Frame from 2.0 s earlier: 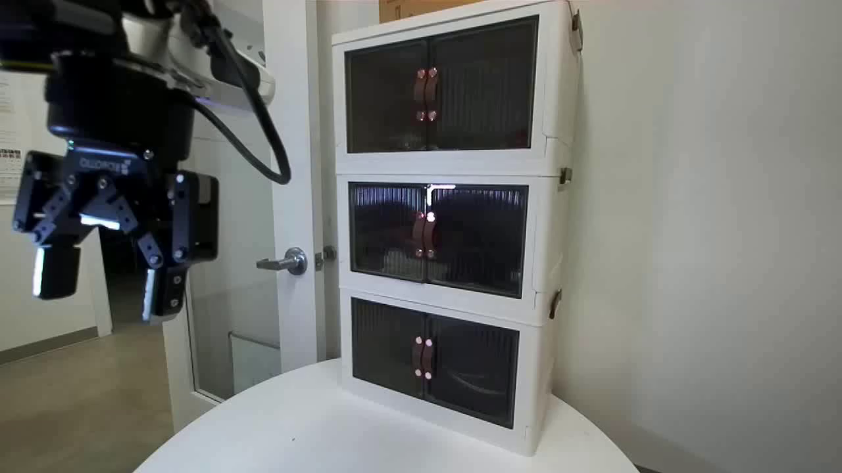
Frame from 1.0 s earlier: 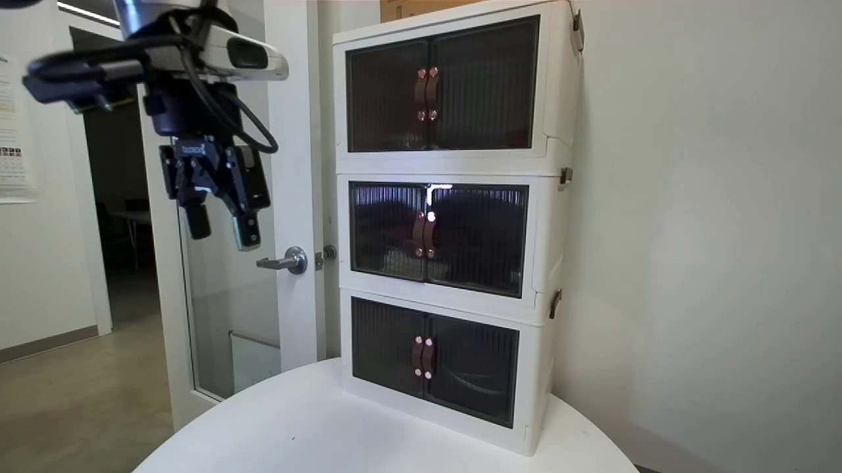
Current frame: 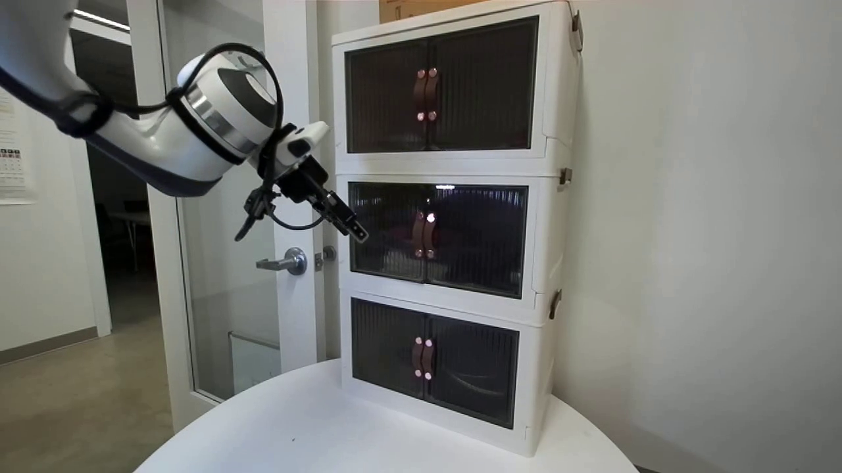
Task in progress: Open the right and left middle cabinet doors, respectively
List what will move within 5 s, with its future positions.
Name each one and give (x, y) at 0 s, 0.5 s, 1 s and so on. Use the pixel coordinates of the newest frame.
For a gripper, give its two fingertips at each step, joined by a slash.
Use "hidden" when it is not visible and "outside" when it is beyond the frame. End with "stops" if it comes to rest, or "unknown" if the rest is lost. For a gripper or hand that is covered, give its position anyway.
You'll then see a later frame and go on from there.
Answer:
gripper: (367, 239)/(352, 233) (384, 236)/(375, 230) (386, 234)/(377, 228) (386, 234)/(377, 228) (385, 235)/(376, 229) (408, 233)/(388, 218) (419, 245)/(396, 222) (433, 239)/(405, 218) (445, 232)/(418, 206) (461, 243)/(430, 214) (434, 242)/(394, 225)

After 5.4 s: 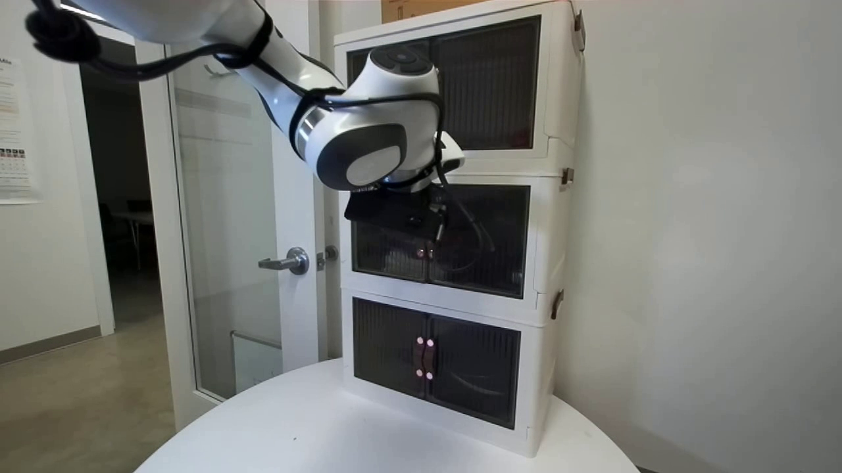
gripper: (429, 241)/(387, 230) (429, 242)/(387, 230) (444, 244)/(401, 235) (440, 227)/(398, 217) (444, 235)/(403, 223) (437, 240)/(397, 225) (433, 240)/(393, 225) (429, 243)/(389, 231) (425, 245)/(384, 236) (421, 247)/(379, 239) (416, 254)/(373, 247)

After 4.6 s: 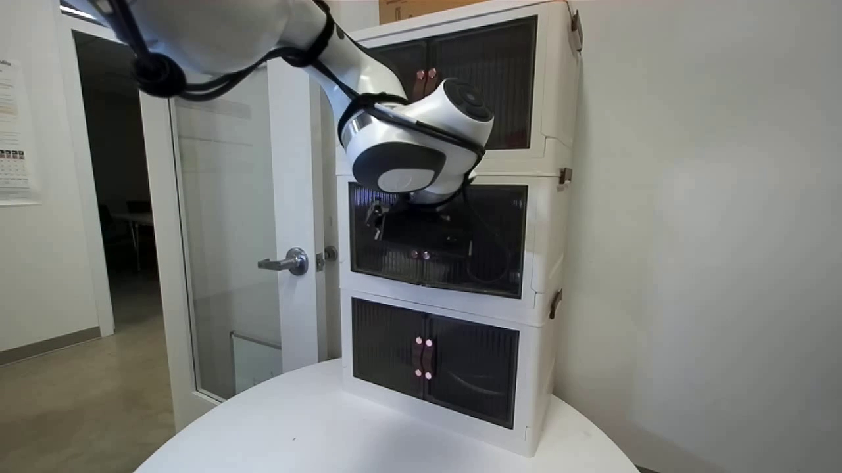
gripper: (420, 248)/(378, 240) (416, 255)/(372, 250) (416, 260)/(370, 257) (418, 264)/(370, 260) (435, 272)/(387, 269) (472, 287)/(425, 283) (478, 285)/(444, 282) (453, 237)/(437, 240) (410, 122)/(386, 127) (437, 126)/(404, 125) (465, 168)/(431, 167)

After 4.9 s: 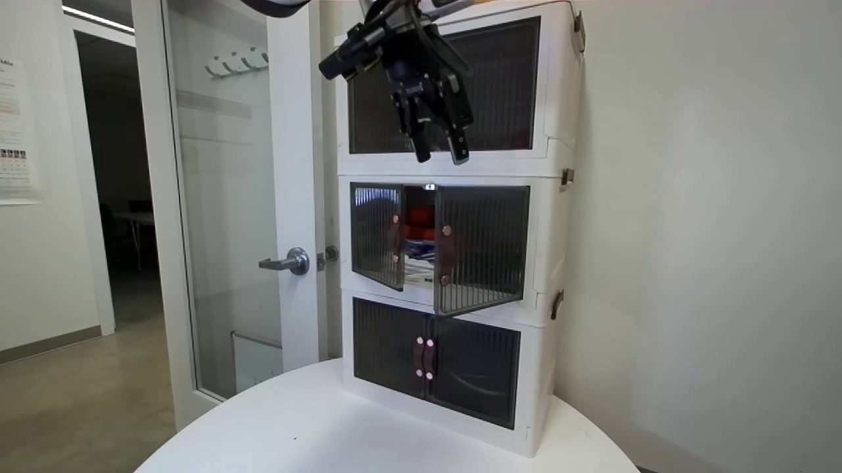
smoky translucent cabinet door with brown handle: (482, 247) (483, 247) (492, 250) (526, 256) (541, 256) (525, 255) (516, 255) stops
gripper: (464, 164)/(429, 163) (481, 185)/(447, 189) (514, 201)/(476, 211) (577, 190)/(529, 210) (607, 178)/(555, 202) (577, 90)/(529, 116) (516, 60)/(468, 79) (458, 116)/(410, 125) (406, 158)/(360, 166) (405, 177)/(360, 187) (405, 196)/(361, 206)

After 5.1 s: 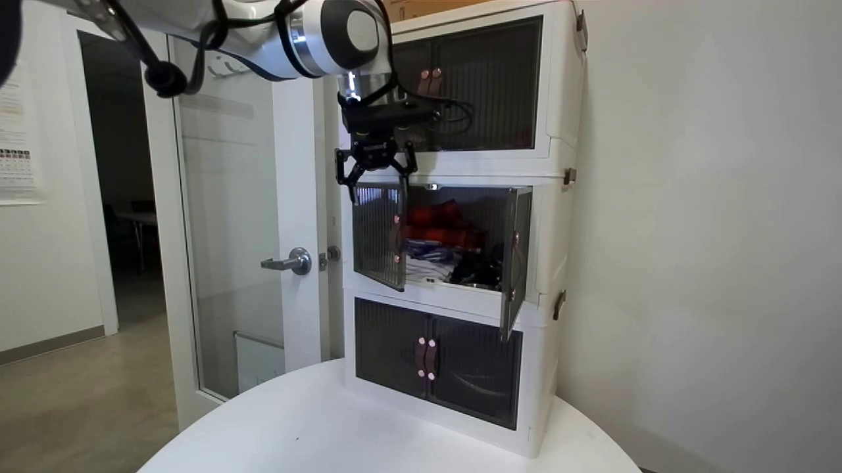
smoky translucent cabinet door with brown handle: (379, 234) (369, 235) (364, 235) (363, 235) (339, 235) (330, 235) (324, 235) (318, 234) stops
gripper: (403, 197)/(359, 206) (384, 174)/(339, 182) (379, 167)/(334, 174) (375, 201)/(330, 206) (352, 214)/(306, 217) (344, 208)/(297, 211) (340, 200)/(293, 204) (327, 194)/(280, 198) (320, 187)/(274, 192) (336, 134)/(291, 142) (376, 108)/(332, 119)

